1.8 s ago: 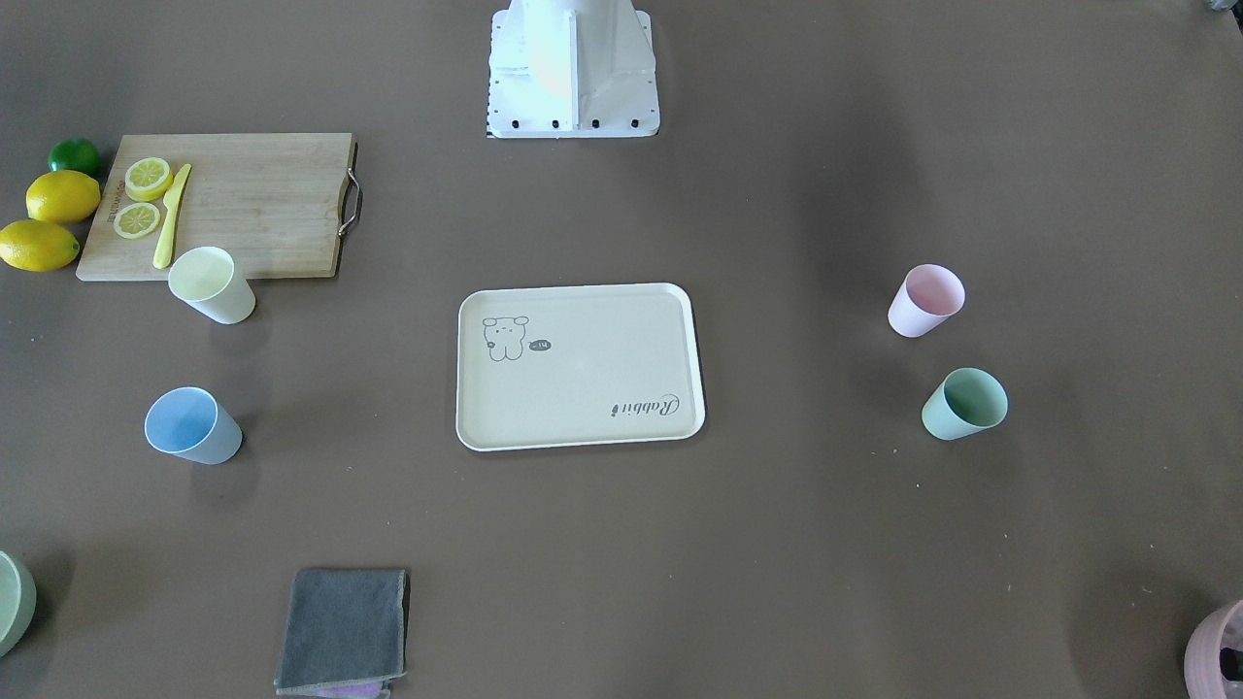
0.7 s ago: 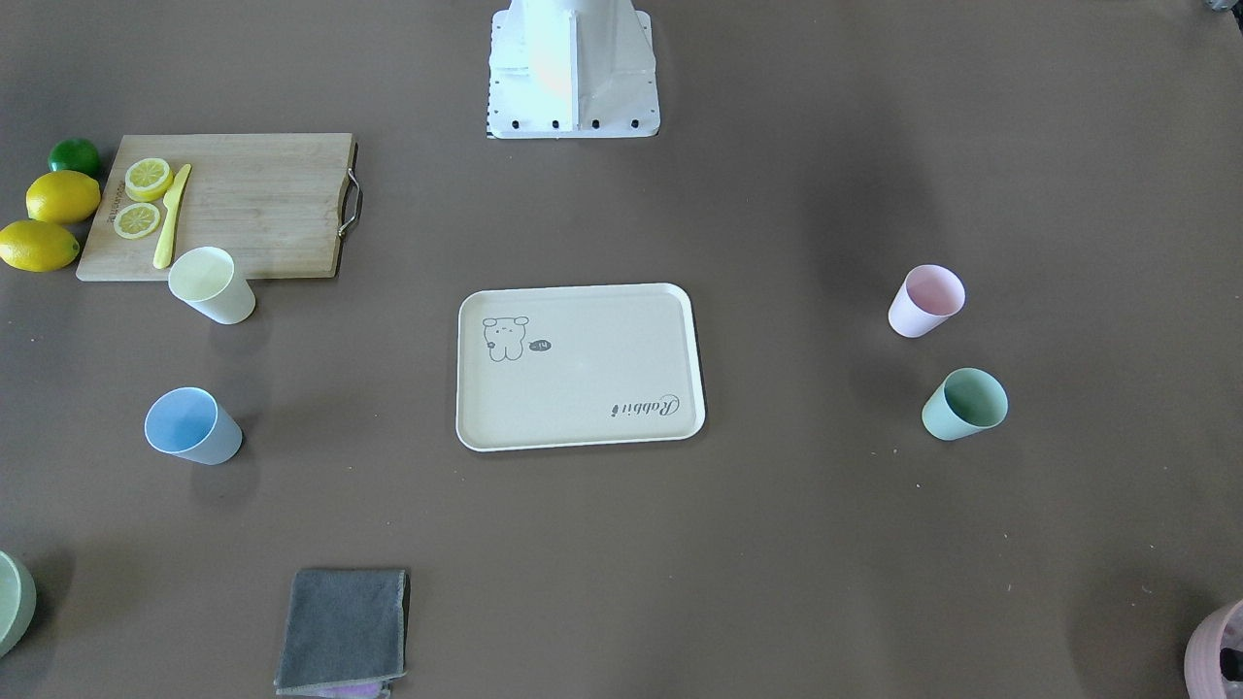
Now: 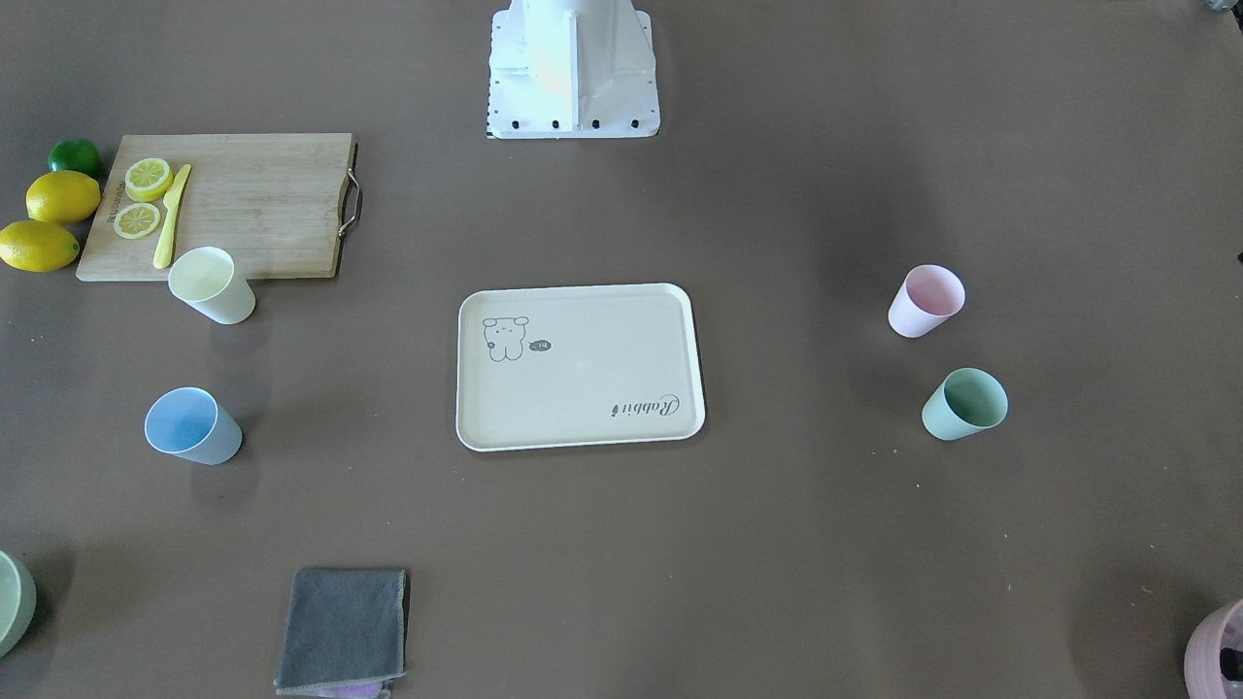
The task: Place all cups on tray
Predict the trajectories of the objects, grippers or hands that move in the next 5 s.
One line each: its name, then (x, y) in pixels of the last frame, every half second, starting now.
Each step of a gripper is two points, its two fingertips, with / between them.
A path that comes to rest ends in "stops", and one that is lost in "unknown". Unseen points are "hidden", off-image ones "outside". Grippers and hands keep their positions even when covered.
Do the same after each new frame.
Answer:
green cup: (963, 404) (963, 404) (963, 404) (963, 404) (916, 390) (862, 373) (765, 355) (707, 345) (699, 364) (691, 382) (685, 394)
blue cup: (192, 425) (192, 425) (192, 425) (192, 425) (192, 425) (192, 425) (192, 425) (201, 424) (248, 416) (295, 409) (356, 395)
robot's left gripper: outside (1145, 381)/(1071, 359) (1062, 420)/(991, 405) (1032, 425)/(972, 413) (986, 417)/(967, 414) (921, 390)/(919, 390) (784, 364)/(782, 364) (727, 350)/(724, 350) (708, 348)/(706, 347) (708, 372)/(706, 372) (712, 406)/(700, 405)
robot's right gripper: outside outside (57, 345)/outside (65, 348)/outside (75, 354)/outside (98, 388)/(36, 391) (162, 408)/(93, 407) (178, 426)/(124, 424) (182, 421)/(180, 421) (232, 410)/(230, 410) (339, 388)/(337, 388)

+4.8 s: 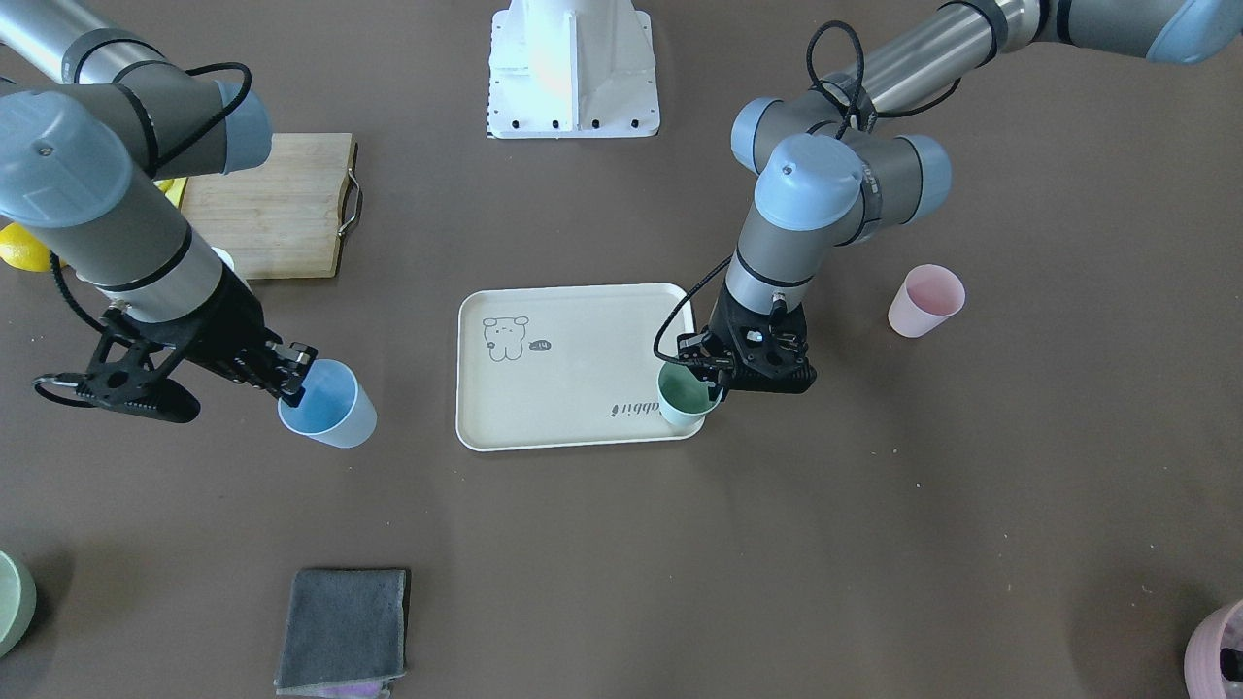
blue cup: (326, 404) (413, 378) (480, 359) (501, 359) (521, 359) stops
pink cup: (926, 301) (926, 301) (926, 301) (926, 301) (926, 301) (926, 301) (926, 301) (904, 295) (857, 283) (807, 273) (744, 270)
robot's left gripper: (712, 400)/(709, 399) (716, 407)/(673, 403) (808, 401)/(738, 389) (957, 350)/(881, 333) (1036, 305)/(961, 288) (1032, 318)/(961, 304) (994, 309)/(932, 297) (948, 302)/(923, 297) (894, 290)/(892, 290) (828, 280)/(826, 279) (754, 274)/(751, 274)
robot's right gripper: (299, 398)/(297, 397) (396, 372)/(394, 372) (464, 348)/(462, 348) (500, 350)/(498, 350) (526, 362)/(480, 349) (482, 345)/(407, 328) (353, 290)/(273, 276) (263, 257)/(179, 247) (213, 269)/(131, 263) (191, 294)/(118, 293) (192, 288)/(124, 286)

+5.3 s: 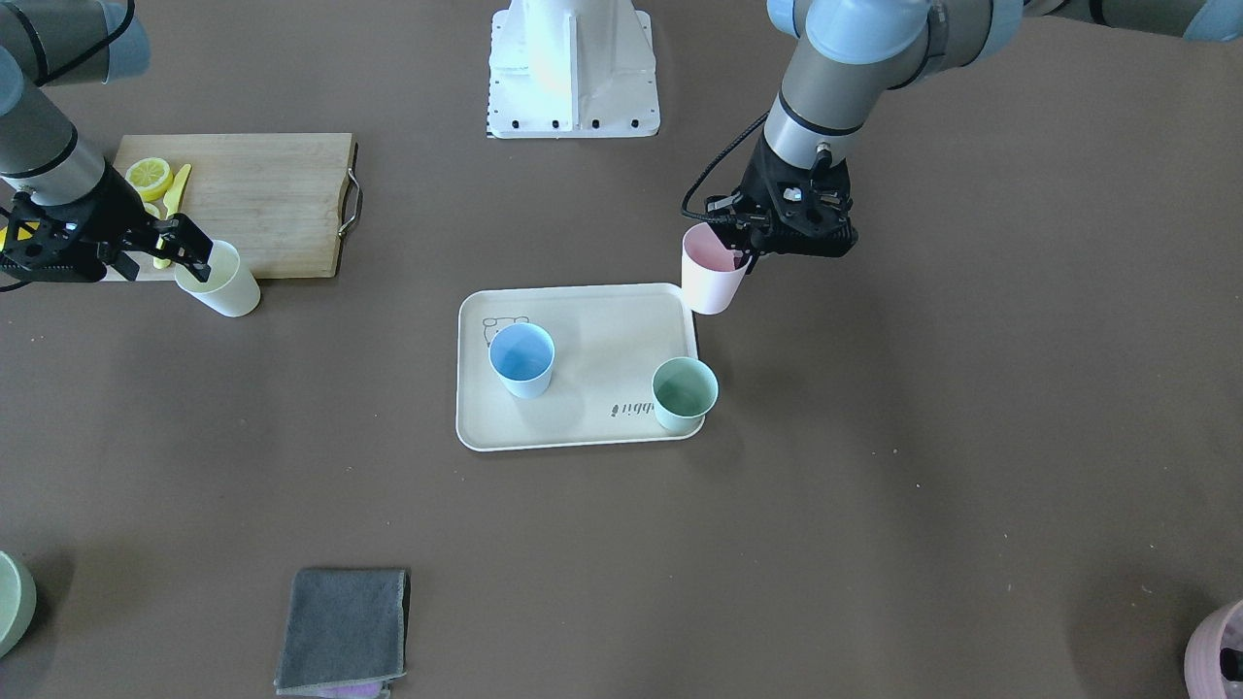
pink cup: (713, 268) (698, 265) (684, 262) (670, 259) (661, 285) (655, 313) (656, 324) stops
pale yellow cup: (218, 278) (232, 278) (246, 278) (260, 278) (330, 274) (402, 271) (449, 275) (476, 289) (482, 313) stops
robot's left gripper: (737, 274)/(735, 274) (729, 274)/(727, 273) (725, 271)/(722, 271) (698, 264)/(696, 264) (674, 292)/(672, 291) (677, 316)/(675, 316) (702, 328)/(654, 324) (721, 323)/(650, 315) (723, 324)/(652, 316) (725, 323)/(653, 315) (825, 292)/(747, 281)
robot's right gripper: (206, 276)/(140, 276) (208, 267)/(143, 267) (213, 274)/(166, 271) (233, 271)/(230, 271) (307, 274)/(304, 274) (380, 256)/(378, 256) (433, 253)/(431, 253) (455, 285)/(452, 284) (462, 303)/(459, 302) (466, 315)/(428, 309) (303, 344)/(222, 341)

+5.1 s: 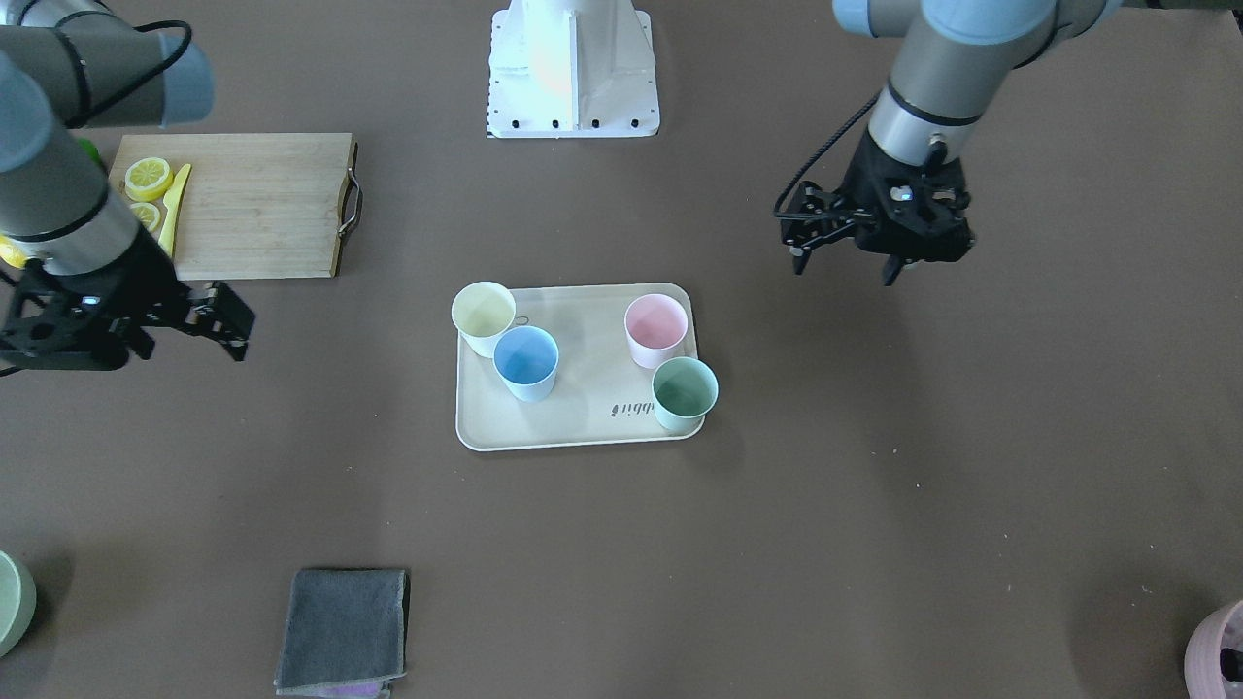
robot's left gripper: (871, 287)/(791, 277) (1128, 282)/(1037, 271) outside outside outside outside outside stops
robot's right gripper: (246, 352)/(161, 351) outside outside outside outside outside outside outside outside outside outside

